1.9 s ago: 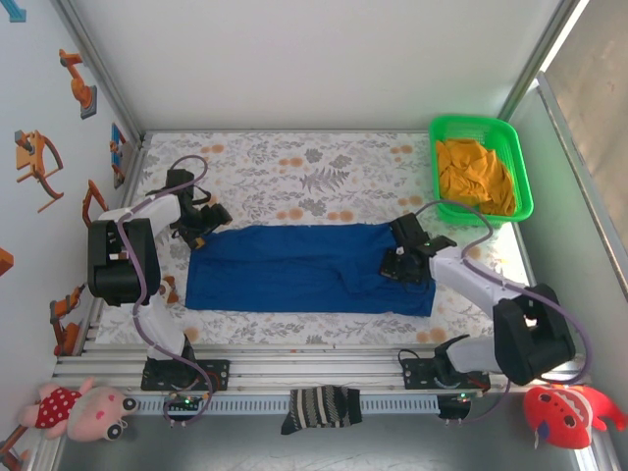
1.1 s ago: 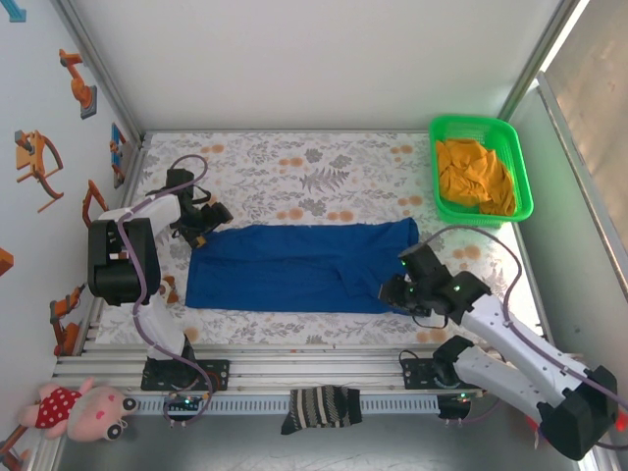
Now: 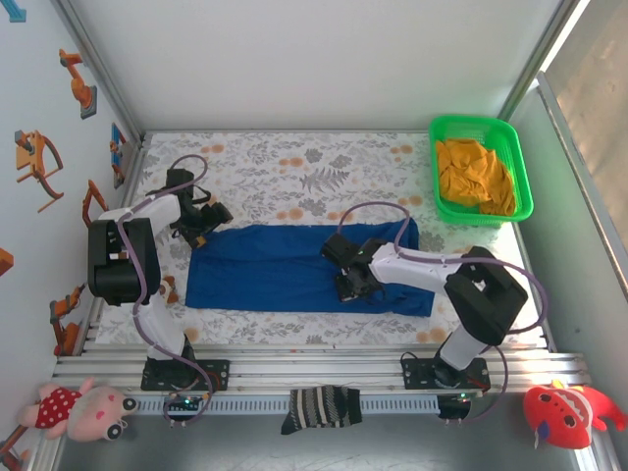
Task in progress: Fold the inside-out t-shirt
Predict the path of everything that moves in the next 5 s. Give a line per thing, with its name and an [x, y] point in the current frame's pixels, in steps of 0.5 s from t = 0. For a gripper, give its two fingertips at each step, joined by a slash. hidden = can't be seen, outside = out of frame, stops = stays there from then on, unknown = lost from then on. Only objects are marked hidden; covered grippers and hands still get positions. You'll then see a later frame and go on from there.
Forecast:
blue t-shirt: [310, 269] [310, 269] [311, 269] [311, 267] [311, 265] [310, 265] [309, 265] [309, 264] [326, 258] [312, 255] [295, 254]
robot's left gripper: [206, 239]/[228, 223] [206, 238]/[227, 223] [198, 209]/[219, 192] [216, 252]/[236, 235] [215, 234]/[235, 217] [216, 227]/[236, 209] [217, 227]/[237, 209] [215, 227]/[237, 211] [219, 233]/[242, 218] [231, 241]/[253, 226] [236, 235]/[257, 222]
robot's right gripper: [351, 292]/[351, 292] [333, 282]/[334, 282] [345, 260]/[356, 261] [370, 271]/[380, 275] [406, 245]/[430, 258] [404, 248]/[430, 263] [391, 246]/[411, 259] [384, 262]/[385, 262] [408, 237]/[408, 237] [372, 236]/[373, 236] [297, 236]/[298, 236]

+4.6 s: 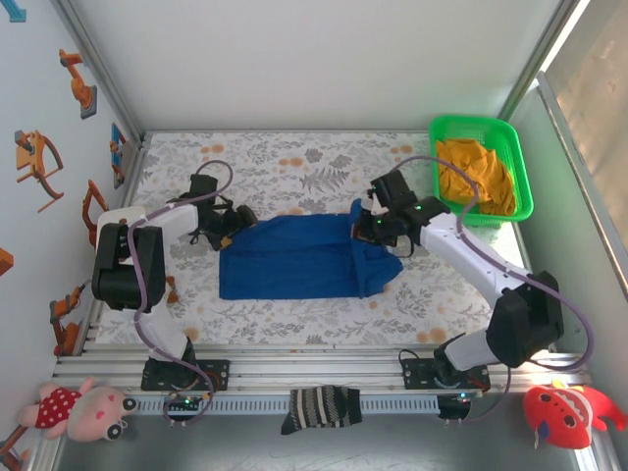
blue t-shirt: [307, 255] [291, 254] [276, 253] [276, 253] [276, 253] [276, 253] [276, 253] [276, 253] [278, 251] [275, 243] [276, 249]
robot's left gripper: [232, 240]/[254, 225] [236, 235]/[258, 221] [232, 233]/[254, 218] [200, 213]/[221, 195] [198, 225]/[220, 205] [199, 226]/[220, 206] [198, 227]/[220, 207] [214, 247]/[237, 229] [216, 245]/[238, 226] [217, 247]/[240, 228] [229, 249]/[252, 231]
robot's right gripper: [356, 235]/[357, 235] [289, 238]/[289, 238] [246, 229]/[258, 233] [279, 260]/[296, 261] [288, 275]/[302, 276] [251, 268]/[251, 268] [250, 255]/[266, 253] [294, 244]/[312, 241] [284, 232]/[284, 232] [222, 177]/[231, 185] [280, 178]/[288, 189]

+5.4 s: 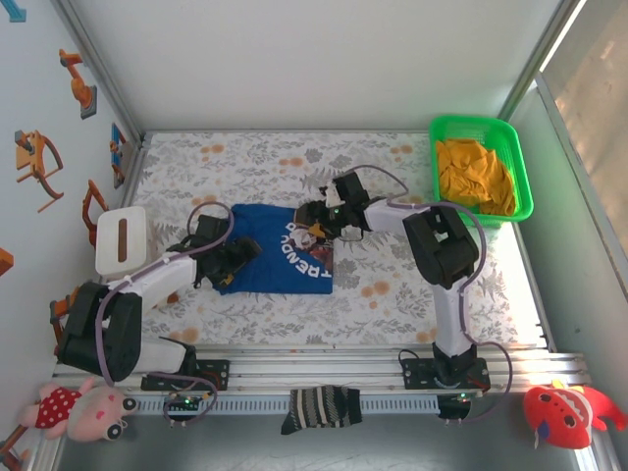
blue t-shirt: [276, 249] [292, 243] [307, 237] [320, 232] [320, 237] [321, 241] [321, 242] [321, 242] [321, 242] [319, 239] [317, 237]
robot's left gripper: [232, 274]/[256, 254] [261, 225]/[285, 210] [266, 189]/[290, 174] [292, 245]/[317, 231] [293, 260]/[317, 247] [244, 217]/[270, 204] [257, 208]/[284, 200] [267, 207]/[292, 200] [278, 209]/[299, 204] [289, 210]/[300, 206] [290, 209]/[290, 209]
robot's right gripper: [295, 221]/[308, 230] [335, 242]/[347, 256] [348, 211]/[371, 220] [347, 250]/[347, 250] [352, 275]/[352, 275] [348, 198]/[371, 204] [355, 203]/[374, 209] [354, 202]/[369, 209] [339, 204]/[353, 210] [342, 205]/[351, 209] [347, 209]/[347, 210]

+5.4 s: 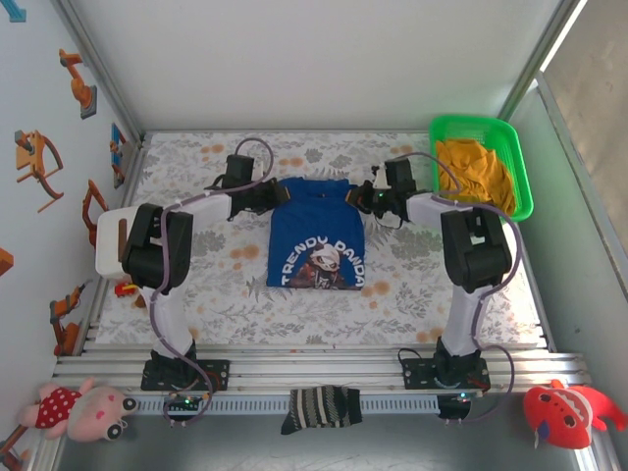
blue t-shirt: [316, 235] [320, 218] [323, 231] [323, 222] [321, 219] [321, 219] [321, 219] [320, 219] [319, 219] [274, 210] [230, 203]
robot's left gripper: [288, 197]/[288, 197] [283, 131]/[283, 131] [292, 221]/[292, 221] [294, 208]/[295, 208] [276, 204]/[293, 200] [270, 207]/[292, 200] [271, 229]/[292, 220] [275, 236]/[297, 225] [279, 239]/[291, 231] [229, 205]/[230, 204] [153, 191]/[178, 173]
robot's right gripper: [347, 200]/[347, 200] [351, 130]/[351, 131] [357, 225]/[357, 225] [356, 211]/[356, 211] [357, 203]/[366, 207] [359, 208]/[359, 208] [361, 227]/[361, 228] [370, 196]/[375, 200] [386, 206]/[392, 210] [393, 212]/[400, 216] [402, 214]/[417, 222]

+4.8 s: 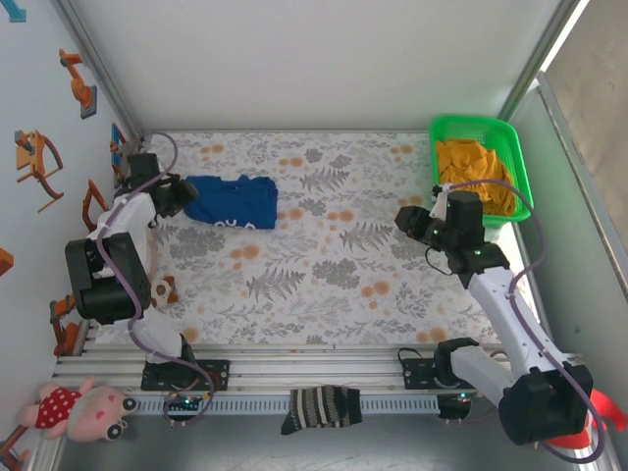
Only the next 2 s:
robot's left gripper: [184, 201]/[193, 195] [149, 190]/[178, 173] [155, 243]/[188, 232] [172, 228]/[204, 224] [171, 223]/[203, 219]
robot's right gripper: [397, 214]/[405, 218] [420, 208]/[453, 222] [429, 224]/[464, 231] [426, 220]/[459, 224] [424, 216]/[457, 220]

